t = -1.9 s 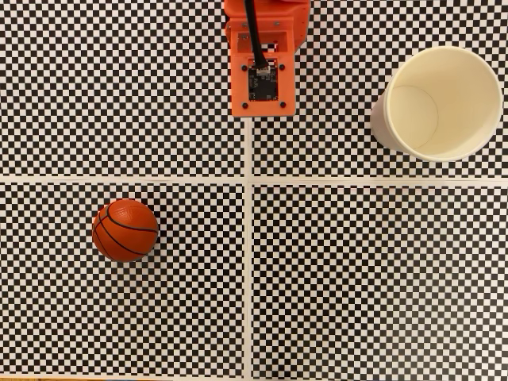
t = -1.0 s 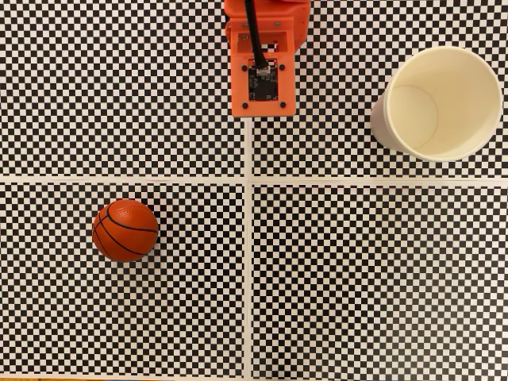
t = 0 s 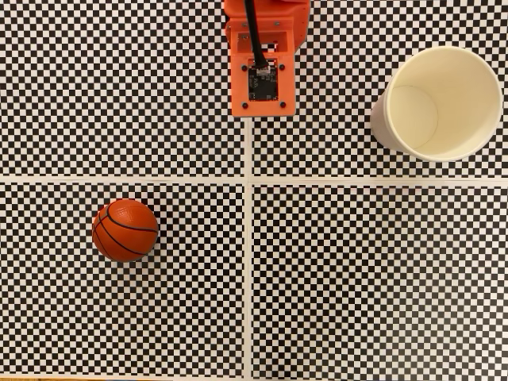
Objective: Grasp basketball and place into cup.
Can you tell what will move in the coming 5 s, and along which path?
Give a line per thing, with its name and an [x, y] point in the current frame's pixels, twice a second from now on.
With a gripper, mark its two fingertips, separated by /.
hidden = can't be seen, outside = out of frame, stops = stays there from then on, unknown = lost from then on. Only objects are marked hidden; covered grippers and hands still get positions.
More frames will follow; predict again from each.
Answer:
orange robot gripper: [258, 86]/[271, 86] [253, 87]/[266, 88] [247, 89]/[262, 91] [233, 121]/[249, 125] [184, 171]/[216, 179] [129, 173]/[170, 190] [93, 179]/[143, 203] [88, 194]/[143, 222] [89, 203]/[147, 232] [95, 209]/[153, 238] [100, 215]/[159, 243]

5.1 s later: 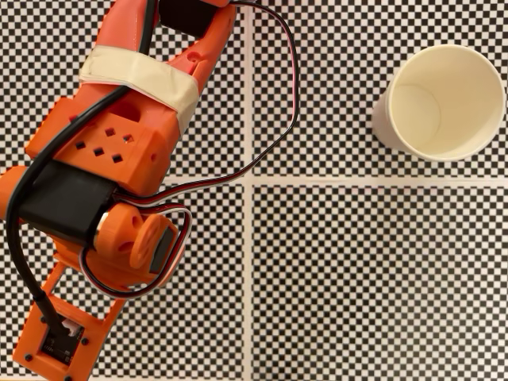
orange robot gripper: [102, 217]/[160, 244] [95, 218]/[156, 246] [95, 219]/[156, 247] [97, 218]/[156, 246] [98, 217]/[156, 244] [98, 214]/[156, 242] [100, 214]/[159, 242] [102, 217]/[158, 244] [102, 221]/[157, 245] [100, 221]/[154, 245] [92, 246]/[154, 274]

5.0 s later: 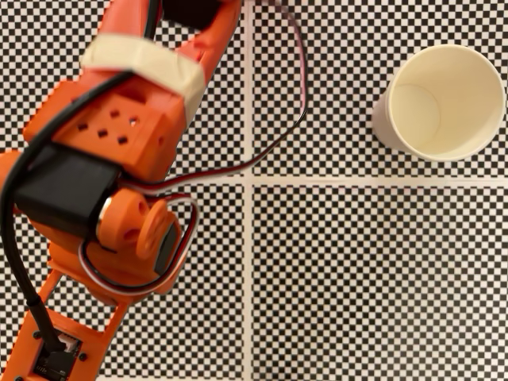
small orange basketball: [121, 267] [140, 206] [189, 138] [299, 110] [400, 71] [456, 63] [476, 89] [470, 98] [444, 110] hidden [425, 120]
orange robot gripper: [92, 246]/[154, 274] [103, 187]/[179, 214] [148, 127]/[231, 142] [255, 114]/[342, 100] [356, 83]/[438, 50] [412, 79]/[494, 37] [431, 104]/[506, 62] [423, 110]/[506, 68] [387, 111]/[491, 73] [296, 108]/[406, 86] [193, 61]/[292, 61]

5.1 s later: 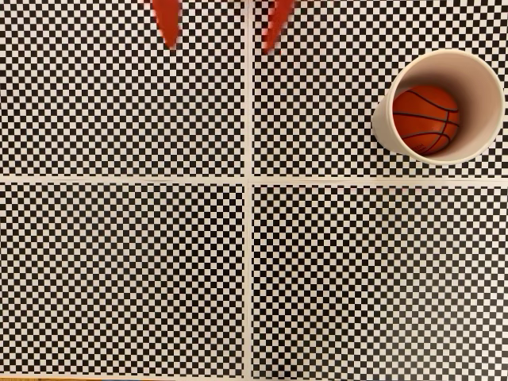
orange robot gripper: [172, 50]/[268, 54] outside [190, 14]/[270, 20] [196, 76]/[267, 79] [200, 128]/[266, 131] [213, 137]/[264, 139] [238, 127]/[262, 129] [250, 101]/[263, 101] [248, 86]/[261, 87] stops

